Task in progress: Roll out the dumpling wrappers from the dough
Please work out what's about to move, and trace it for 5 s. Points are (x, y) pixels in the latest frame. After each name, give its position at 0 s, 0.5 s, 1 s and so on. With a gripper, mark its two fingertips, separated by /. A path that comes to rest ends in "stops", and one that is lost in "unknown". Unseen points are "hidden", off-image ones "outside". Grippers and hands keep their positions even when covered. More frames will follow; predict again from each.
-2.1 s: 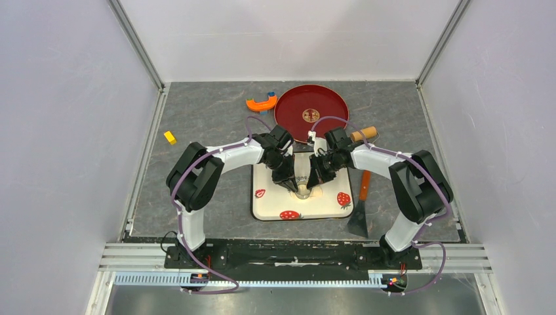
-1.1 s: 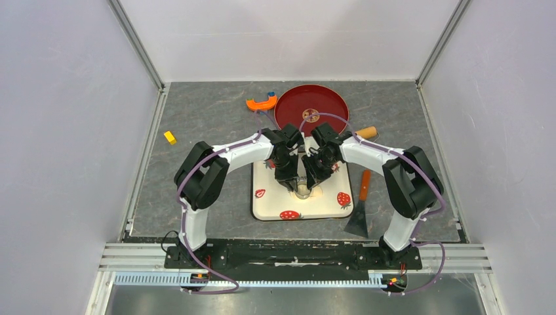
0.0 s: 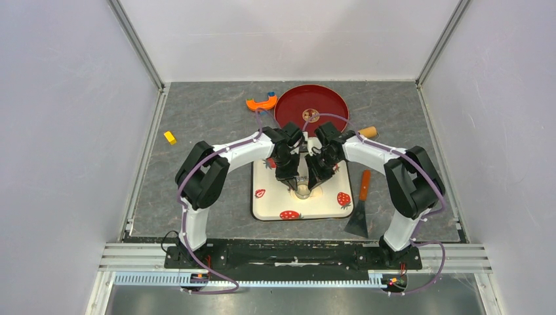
robot's left gripper: (296, 189)/(296, 189) (296, 190)/(296, 190) (293, 187)/(297, 187) (288, 174)/(298, 173) (246, 184)/(254, 178) (247, 191)/(253, 186) (254, 192)/(255, 190) stops
robot's right gripper: (310, 188)/(311, 188) (311, 189)/(311, 189) (308, 190)/(315, 187) (302, 180)/(317, 175) (321, 182)/(337, 180) (325, 188)/(337, 188) (321, 191)/(329, 192) (319, 192)/(324, 193) (317, 190)/(321, 191) (315, 191)/(319, 191) (315, 191)/(317, 191)

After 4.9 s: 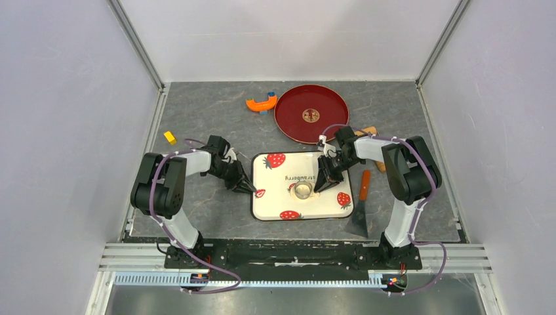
dough scrap: (308, 191) (308, 190) (309, 190) (310, 188) (311, 186) (310, 184) (310, 183) (310, 182) (309, 177) (297, 177) (290, 180)
robot's right gripper: (315, 191)/(317, 191) (316, 191)/(317, 191) (319, 189)/(319, 189) (321, 185)/(321, 185) (322, 183)/(323, 183) (323, 176)/(324, 176) (321, 176)/(325, 177) (316, 176)/(318, 176) (312, 166)/(313, 166) (294, 163)/(295, 163) (280, 173)/(281, 173)

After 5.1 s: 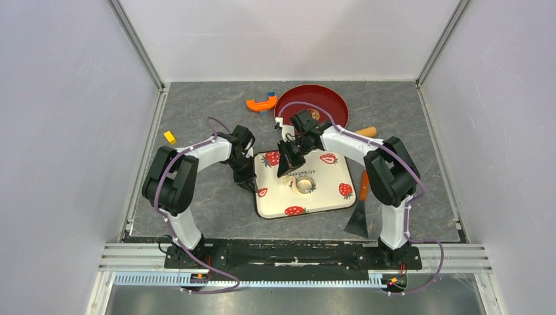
dough scrap: (288, 182) (288, 185) (290, 184) (297, 174) (312, 158) (321, 149) (324, 151) (327, 154) (328, 155) stops
robot's right gripper: (278, 175)/(279, 175) (281, 179)/(281, 178) (286, 176)/(286, 175) (301, 157)/(302, 157) (314, 134)/(314, 134) (323, 146)/(324, 146) (332, 164)/(339, 163) (329, 161)/(349, 157) (316, 136)/(333, 134) (305, 129)/(314, 129) (306, 144)/(309, 144)

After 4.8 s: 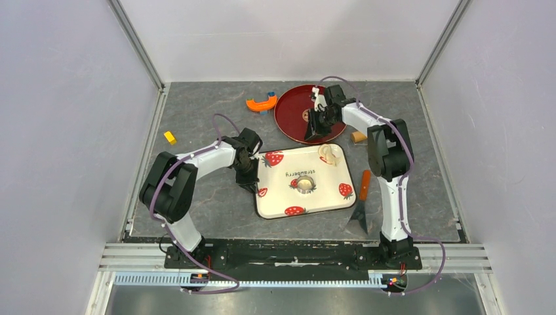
white strawberry tray: (304, 182) (307, 192) (310, 207) (311, 214) (311, 214) (312, 207) (314, 201) stops
metal ring cutter: (305, 184) (307, 196) (311, 211) (312, 218) (312, 218) (314, 211) (315, 204) (316, 204) (315, 198) (309, 185) (293, 166)
dough scrap: (328, 155) (336, 169) (347, 188) (350, 196) (350, 197) (346, 185) (343, 176) stops
round dough wrapper: (305, 184) (307, 196) (311, 211) (312, 218) (312, 218) (313, 211) (314, 205) stops
round red plate: (311, 114) (310, 124) (309, 136) (312, 141) (313, 141) (312, 136) stops
robot's left gripper: (256, 192)/(257, 192) (260, 198)/(261, 198) (261, 203)/(262, 203) (261, 206)/(262, 206) stops
robot's right gripper: (306, 139)/(310, 139) (305, 154)/(308, 154) (307, 166)/(310, 166) (304, 168)/(313, 165) (306, 161)/(323, 154) (316, 182)/(332, 175) (320, 201)/(331, 197) (320, 204)/(324, 203) (321, 199)/(322, 198) (317, 183)/(317, 183) (298, 163)/(298, 162)

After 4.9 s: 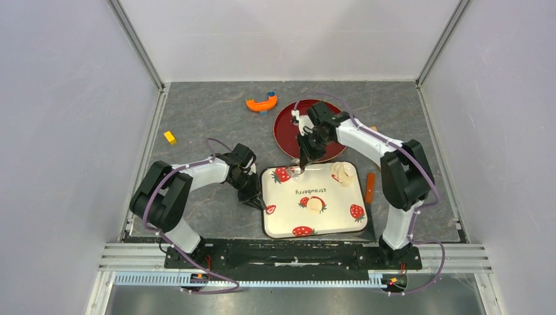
metal ring cutter: (296, 168) (270, 147) (261, 149) (252, 151) (251, 151) (251, 151) (251, 151) (251, 151) (251, 151) (251, 151) hidden
orange-handled scraper: (367, 209) (367, 209) (367, 209) (367, 209) (367, 209) (367, 209) (367, 209) (367, 207) (367, 192) (364, 157) (341, 151)
robot's left gripper: (263, 208)/(264, 207) (263, 208)/(264, 207) (262, 206)/(263, 206) (262, 206)/(263, 206) (261, 205)/(262, 204) (261, 205)/(262, 205) (261, 205)/(262, 205) (262, 205)/(263, 205) (262, 205)/(262, 205) (258, 203)/(259, 203) (257, 185)/(267, 184)
robot's right gripper: (301, 166)/(302, 166) (277, 146)/(277, 146) (267, 144)/(273, 143) (269, 141)/(284, 138) (322, 145)/(341, 144) (357, 173)/(378, 173) (365, 180)/(381, 182) (367, 184)/(376, 184) (361, 166)/(366, 166) (364, 127)/(370, 127) (345, 118)/(350, 117)

